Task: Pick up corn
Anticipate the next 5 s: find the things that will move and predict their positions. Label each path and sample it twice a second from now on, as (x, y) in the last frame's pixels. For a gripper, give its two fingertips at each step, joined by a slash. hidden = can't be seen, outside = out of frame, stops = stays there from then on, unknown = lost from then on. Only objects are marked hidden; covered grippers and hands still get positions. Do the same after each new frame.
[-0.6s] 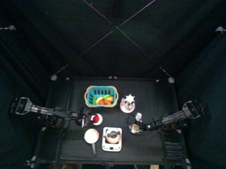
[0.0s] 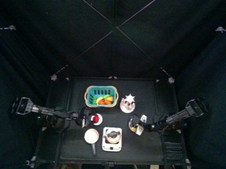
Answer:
robot's right gripper: (131, 127)/(133, 121) (132, 127)/(134, 122) (131, 124)/(133, 119) (133, 125)/(135, 120) (134, 128)/(136, 122) (135, 130)/(137, 124) stops

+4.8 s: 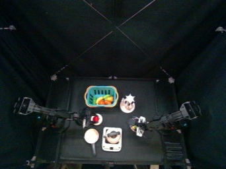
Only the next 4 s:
robot's right gripper: (134, 131)/(136, 124) (133, 130)/(134, 124) (132, 128)/(132, 123) (132, 126)/(133, 122) (135, 129)/(137, 122) (134, 130)/(136, 123) (133, 130)/(135, 123) (133, 128)/(134, 123) (134, 125)/(135, 120)

